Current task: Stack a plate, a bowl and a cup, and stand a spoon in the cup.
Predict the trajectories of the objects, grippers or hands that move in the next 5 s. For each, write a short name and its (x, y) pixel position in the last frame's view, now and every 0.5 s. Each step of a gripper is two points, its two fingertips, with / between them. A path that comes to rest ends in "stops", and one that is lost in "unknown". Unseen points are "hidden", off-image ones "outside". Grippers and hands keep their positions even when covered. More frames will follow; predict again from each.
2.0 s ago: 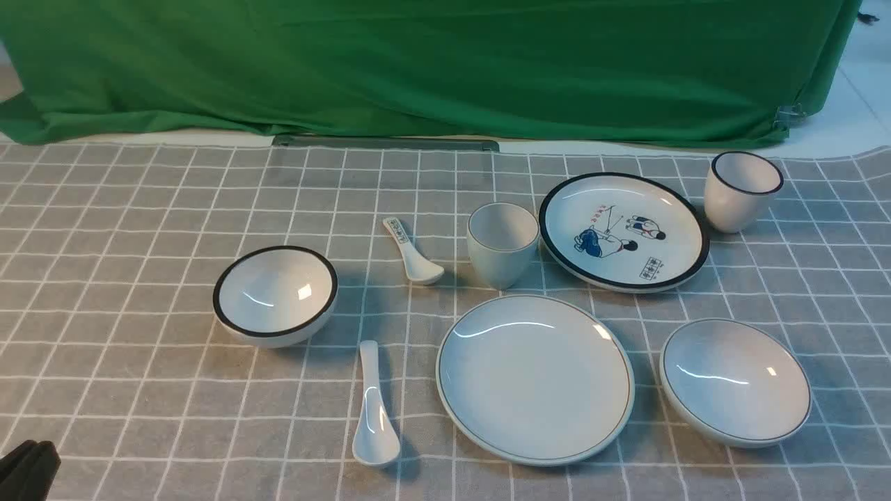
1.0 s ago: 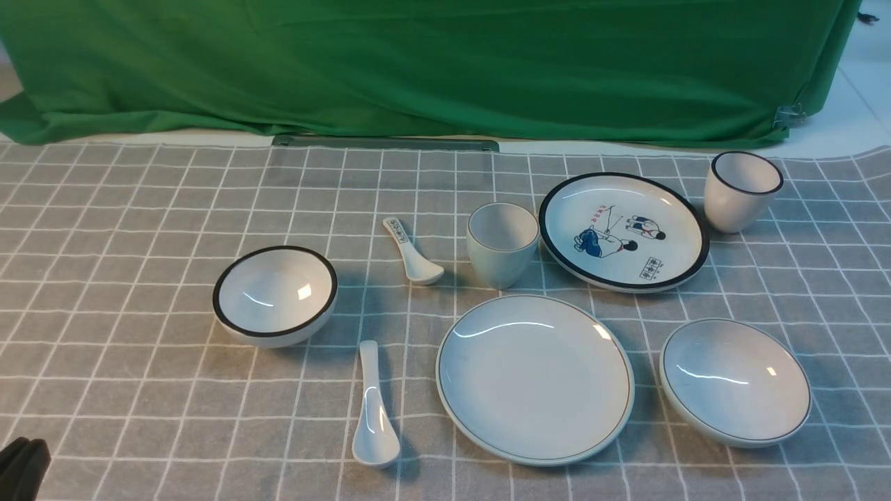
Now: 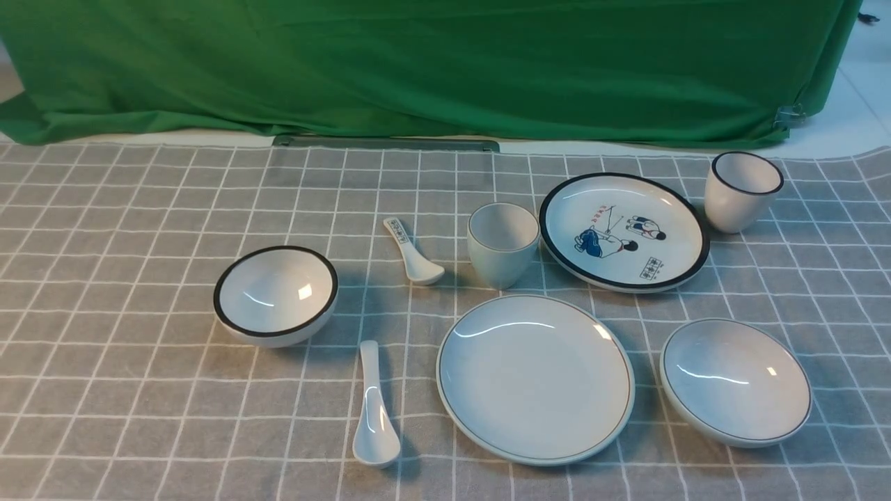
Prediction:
white thin-rimmed bowl: (735, 383) (735, 383) (735, 383) (727, 345) (588, 335) (550, 350) stops
white thin-rimmed cup: (503, 245) (503, 245) (503, 245) (503, 245) (503, 245) (503, 245) (503, 245) (503, 245) (525, 220) (561, 201) (554, 303)
robot's left gripper: outside (130, 462)/(132, 462) (142, 455)/(144, 455) (142, 441)/(144, 441) (143, 423)/(145, 423) (144, 431)/(146, 431) (143, 431)/(146, 431) (141, 431)/(144, 432) (141, 426)/(143, 426) (139, 410)/(141, 410) (138, 406)/(140, 406)
robot's right gripper: outside (878, 362)/(880, 361) (779, 360)/(842, 364) (779, 360)/(787, 361) (615, 316)/(623, 315) (586, 341)/(600, 339) (550, 197)/(602, 195) (510, 218)/(555, 216) (528, 225)/(534, 225) (591, 134)/(598, 133) (569, 295)/(576, 292)

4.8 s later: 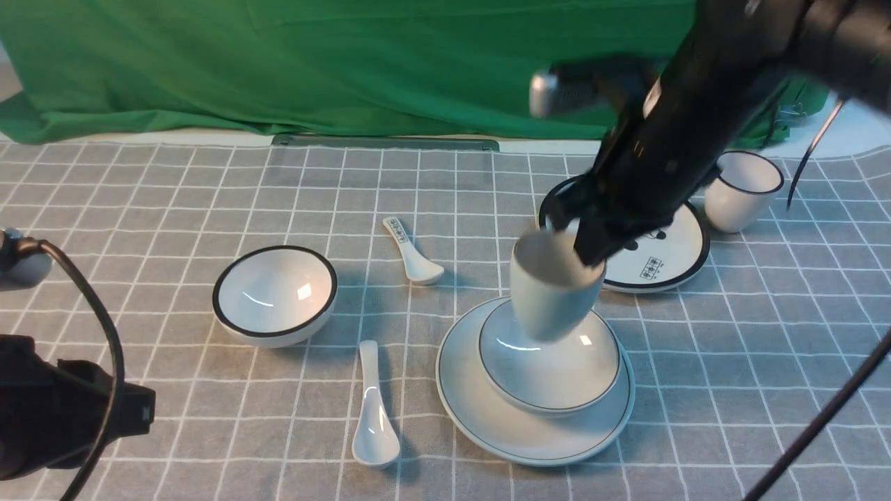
white thin-rimmed cup: (557, 284) (548, 333) stops
plain white spoon: (374, 408) (374, 408) (374, 408) (374, 408) (374, 408) (368, 410) (368, 373) (487, 299) (573, 249) (563, 262) (560, 284)
robot's left gripper: (138, 405)/(140, 405) (138, 409)/(141, 409) (174, 383)/(175, 383) (342, 375)/(342, 375) (355, 374)/(388, 379) (349, 375)/(397, 379) (381, 336)/(394, 338) (590, 171)/(604, 175) (599, 204)/(611, 209) (584, 216)/(597, 222) (584, 251)/(596, 257)
robot's right gripper: (575, 249)/(582, 247) (563, 305)/(571, 303) (597, 269)/(643, 251) outside outside outside outside outside outside outside outside

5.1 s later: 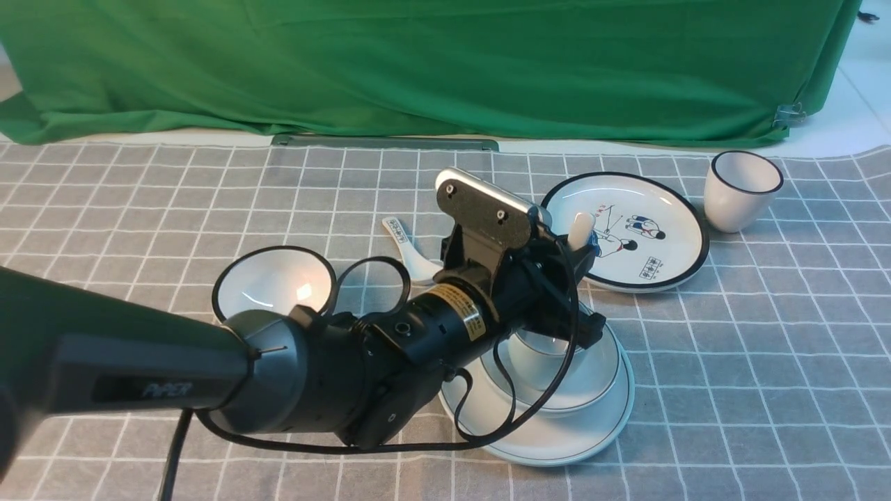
robot's left gripper: (583, 251)/(597, 259) (534, 226)/(572, 244) (368, 313)/(368, 313) (293, 388)/(294, 389) (293, 388)/(294, 389) (100, 372)/(101, 373) (32, 452)/(34, 453) stops

